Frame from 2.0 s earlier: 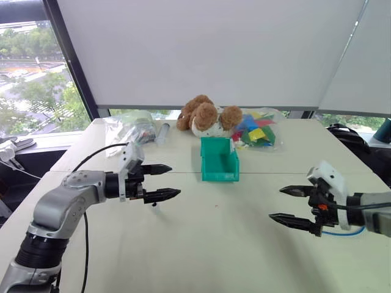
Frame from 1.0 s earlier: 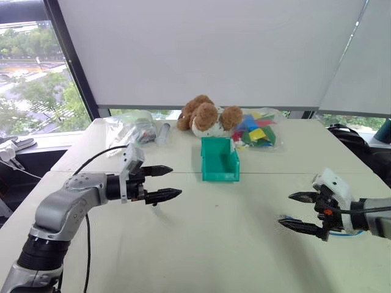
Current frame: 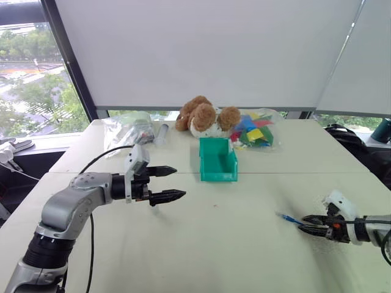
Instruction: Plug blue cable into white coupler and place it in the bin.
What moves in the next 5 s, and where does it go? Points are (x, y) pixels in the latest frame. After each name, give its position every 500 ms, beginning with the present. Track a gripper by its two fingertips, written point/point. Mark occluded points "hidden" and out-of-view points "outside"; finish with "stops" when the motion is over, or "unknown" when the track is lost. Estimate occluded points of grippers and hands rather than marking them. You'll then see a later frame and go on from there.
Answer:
blue network cable: (321, 230) (280, 218) (233, 222) (233, 222) (233, 222) (236, 225) (239, 172) (241, 168) (245, 160) (243, 162) (243, 162)
left gripper: (177, 170)/(186, 192) (180, 169)/(188, 192) (185, 179)/(192, 203) (196, 210)/(196, 239) (200, 215)/(200, 244) (201, 225)/(201, 230) (203, 181)/(203, 186) (205, 179)/(205, 184) (205, 179)/(205, 184) (204, 181)/(204, 185) (203, 181)/(203, 186)
right gripper: (302, 219)/(298, 226) (257, 213)/(255, 218) (210, 222)/(210, 225) (223, 201)/(224, 230) (239, 204)/(234, 234) (244, 209)/(236, 237) (226, 193)/(213, 204) (208, 173)/(206, 177) stops

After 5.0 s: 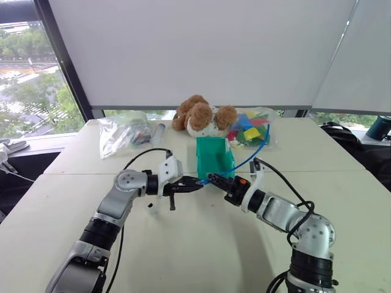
blue network cable: (243, 162) (241, 167) (244, 165) (241, 161) (248, 145) (246, 143) (247, 142) (241, 149) (223, 165) (207, 179) (208, 186)
white coupler: (152, 208) (152, 208) (152, 208) (150, 209) (150, 209) (150, 209) (153, 208) (171, 211) (202, 219) (207, 220) (207, 221)
left gripper: (203, 181)/(203, 186) (203, 181)/(203, 186) (205, 179)/(205, 184) (196, 178)/(202, 193) (155, 168)/(165, 192) (146, 189)/(158, 208) (152, 199)/(162, 212) (176, 209)/(179, 216) (207, 218)/(208, 227) (211, 219)/(213, 228) (211, 219)/(213, 228)
right gripper: (208, 174)/(206, 177) (203, 172)/(202, 176) (206, 176)/(205, 180) (202, 175)/(200, 178) (205, 170)/(205, 173) (203, 172)/(203, 175) (204, 171)/(205, 175) (208, 180)/(208, 184) (211, 198)/(210, 203) (204, 210)/(204, 214) (204, 211)/(205, 215)

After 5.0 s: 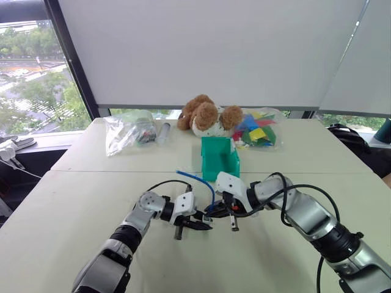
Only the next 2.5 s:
blue network cable: (208, 186) (199, 190) (194, 194) (208, 157) (215, 119) (194, 140)
white coupler: (207, 221) (206, 222) (204, 223) (203, 201) (209, 159) (213, 164)
left gripper: (211, 219)/(213, 228) (210, 220)/(212, 228) (208, 222)/(210, 230) (192, 205)/(195, 229) (174, 187)/(183, 207) (171, 184)/(182, 204)
right gripper: (204, 211)/(205, 215) (202, 211)/(203, 215) (199, 214)/(201, 219) (204, 189)/(204, 194) (211, 145)/(211, 148) (215, 132)/(212, 135)

